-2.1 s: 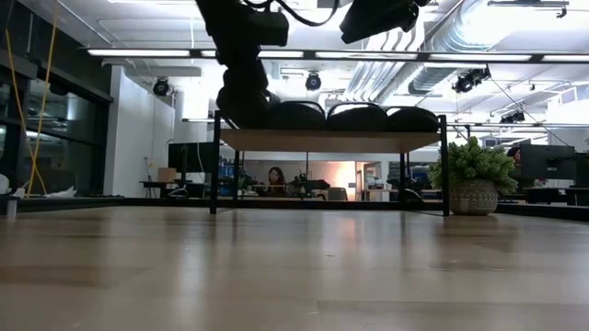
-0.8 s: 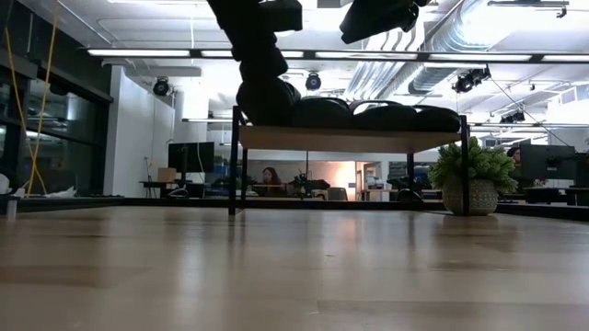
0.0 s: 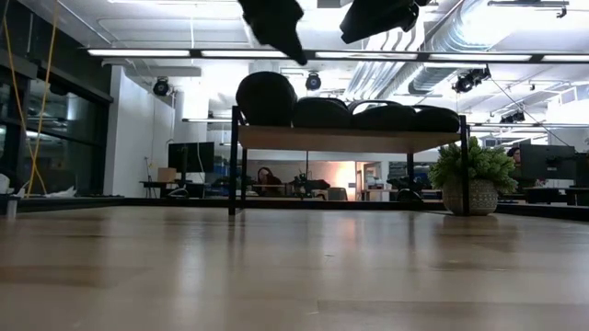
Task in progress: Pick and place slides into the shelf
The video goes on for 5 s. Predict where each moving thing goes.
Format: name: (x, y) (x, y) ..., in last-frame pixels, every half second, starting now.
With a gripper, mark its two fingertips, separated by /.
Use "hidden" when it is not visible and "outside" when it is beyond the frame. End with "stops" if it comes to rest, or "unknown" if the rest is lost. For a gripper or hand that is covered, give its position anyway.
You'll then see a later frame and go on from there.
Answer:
robot's left gripper: (295, 45)/(301, 57) (283, 27)/(286, 38) outside/(257, 2) outside outside outside outside outside stops
robot's right gripper: (341, 28)/(343, 38) (341, 33)/(345, 41) (336, 63)/(342, 66) (325, 89)/(331, 86) (322, 102)/(328, 97) (329, 99)/(335, 92) (332, 104)/(338, 97) (343, 117)/(348, 111) (340, 110)/(346, 103) (338, 113)/(343, 107) (341, 102)/(346, 96)

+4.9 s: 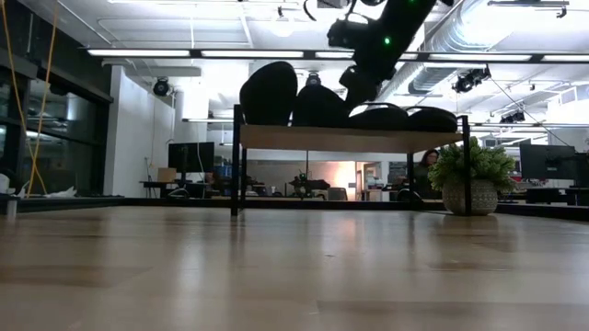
black slide sandal: (269, 94) (269, 94) (269, 94) (260, 103) (257, 106) (256, 107) (257, 106) stops
black slide sandal: (320, 107) (320, 107) (320, 107) (313, 114) stops
robot's right gripper: (344, 110)/(349, 103) (320, 70)/(325, 67) (289, 49)/(293, 51) (279, 83)/(284, 85) (279, 104)/(284, 105) (283, 110)/(287, 110) (280, 92)/(285, 93) (270, 79)/(276, 82) (257, 92)/(262, 96) (261, 120)/(267, 123) (264, 122)/(270, 126)

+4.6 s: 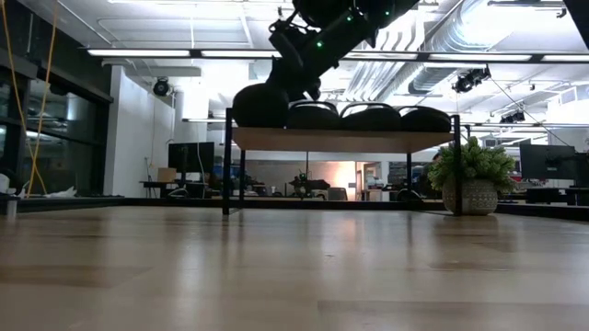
robot's left gripper: outside outside outside outside outside outside outside outside outside outside (145, 2)/outside
robot's right gripper: (261, 120)/(267, 124) (263, 121)/(269, 125) (260, 101)/(265, 106) (279, 48)/(283, 55) outside outside outside outside outside outside outside

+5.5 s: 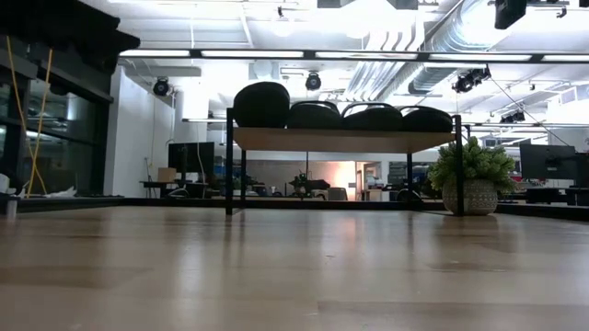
robot's left gripper: (139, 32)/(121, 16) (137, 33)/(119, 17) (136, 36)/(118, 21) (135, 35)/(117, 19) (143, 37)/(124, 21) (143, 74)/(124, 61) (132, 70)/(107, 58) (126, 75)/(97, 63) (125, 80)/(96, 69) stops
robot's right gripper: outside outside outside outside outside outside/(497, 6) (518, 5)/(495, 21) (522, 43)/(498, 54) (522, 42)/(498, 55) (524, 39)/(499, 56) (524, 37)/(500, 57)

